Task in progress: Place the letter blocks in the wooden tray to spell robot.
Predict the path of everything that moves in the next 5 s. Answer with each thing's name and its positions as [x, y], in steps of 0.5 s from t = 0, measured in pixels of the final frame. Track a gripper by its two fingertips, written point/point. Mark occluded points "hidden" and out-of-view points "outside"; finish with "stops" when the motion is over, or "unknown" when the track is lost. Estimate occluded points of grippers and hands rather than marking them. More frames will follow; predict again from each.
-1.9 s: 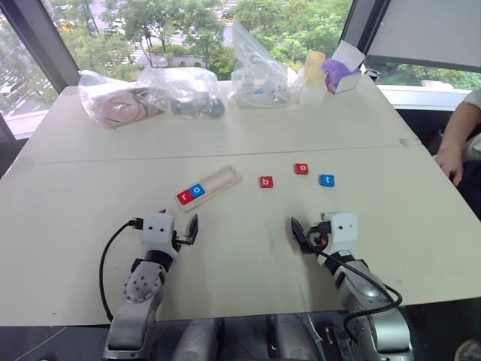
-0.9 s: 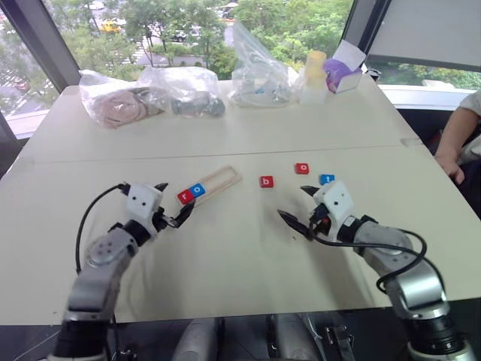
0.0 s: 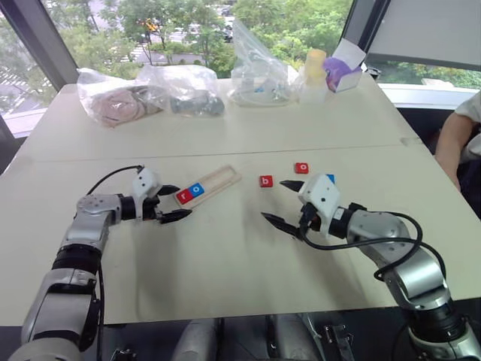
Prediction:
wooden tray: [208, 189] [209, 187] [216, 194] [241, 232] [248, 244] [242, 244] [244, 245] [243, 245] [246, 244] stops
red letter r block: [185, 197] [186, 195] [192, 200] [213, 231] [218, 242] [212, 244] [213, 244] [212, 243] [216, 242] stops
blue letter o block: [197, 190] [198, 188] [206, 195] [228, 230] [234, 241] [228, 242] [229, 242] [228, 242] [232, 241] stops
red letter b block: [266, 182] [267, 181] [268, 181] [268, 181] [266, 181] [259, 181] [259, 181] [258, 181] [288, 194] [317, 228] [321, 237]
left gripper: [180, 189]/[192, 211] [184, 185]/[196, 206] [192, 191]/[201, 213] [216, 220]/[218, 248] [222, 230]/[222, 263] [198, 232]/[198, 265] [179, 225]/[185, 258] [188, 204]/[197, 236] [204, 203]/[211, 238] [214, 205]/[218, 241] [216, 204]/[220, 241]
right gripper: [261, 213]/[280, 182] [261, 214]/[280, 184] [262, 213]/[282, 184] [264, 211]/[284, 181] [265, 208]/[284, 178] [263, 192]/[288, 170] [248, 188]/[274, 172] [248, 186]/[266, 178] [281, 197]/[296, 192] [310, 231]/[325, 226] [311, 234]/[332, 217]

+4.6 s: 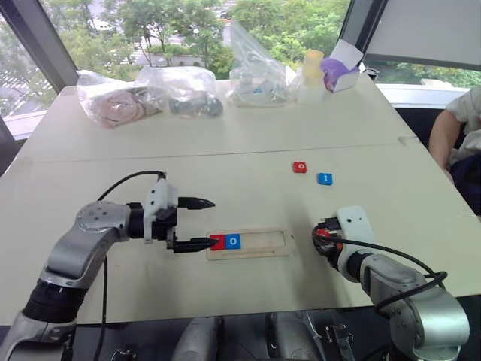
red letter b block: [322, 235] [322, 237] [323, 238] [306, 232] [276, 230] [252, 239] [248, 241] [249, 241] [248, 240] [247, 240] [243, 240]
left gripper: [216, 205]/[219, 241] [216, 204]/[220, 241] [214, 205]/[219, 241] [213, 210]/[215, 248] [212, 215]/[214, 254] [214, 222]/[216, 262] [214, 223]/[216, 265] [215, 222]/[216, 262] [216, 221]/[219, 261] [218, 220]/[221, 260] [219, 217]/[223, 257]
right gripper: [316, 239]/[330, 233] [312, 237]/[330, 217] [320, 254]/[322, 222] [305, 241]/[306, 223] [276, 239]/[277, 221] [252, 248]/[253, 230] [249, 252]/[249, 229] [252, 254]/[253, 218] [265, 215]/[279, 193] [279, 177]/[305, 168] [284, 169]/[299, 165]

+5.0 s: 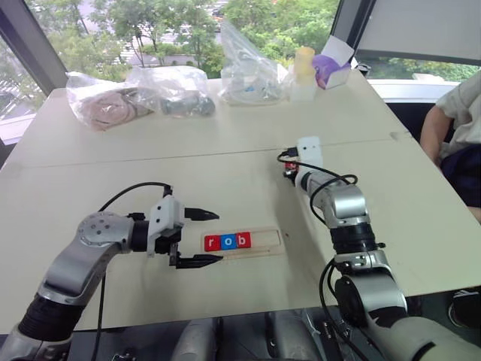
red letter o block: [292, 165] [314, 210] [316, 231] [318, 232] [320, 232] [313, 230] [287, 235] [269, 238] stops
right gripper: [284, 169]/[299, 165] [307, 214]/[319, 204] [299, 229]/[325, 212] [321, 253]/[323, 217] [320, 250]/[318, 216] [314, 240]/[313, 223] [287, 245]/[288, 227] [269, 249]/[269, 228] [266, 256]/[265, 223] [274, 241]/[278, 212] [293, 202]/[314, 189]

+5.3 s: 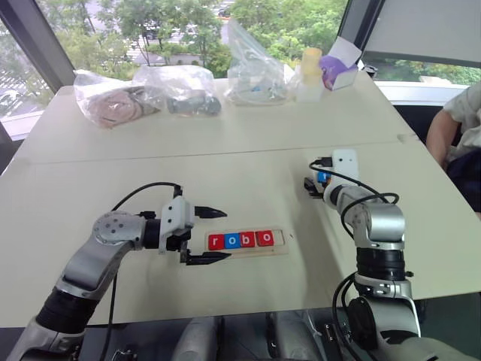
blue letter t block: [324, 178] [325, 201] [325, 230] [325, 240] [324, 239] [323, 237] [311, 236] [295, 238] [284, 238] [281, 238] [278, 238]
right gripper: [305, 178]/[336, 174] [312, 202]/[333, 198] [316, 232]/[333, 226] [307, 243]/[331, 227] [312, 244]/[326, 228] [317, 246]/[321, 228] [308, 245]/[308, 227] [291, 246]/[291, 228] [280, 248]/[280, 229] [277, 252]/[276, 225] [275, 256]/[272, 222]

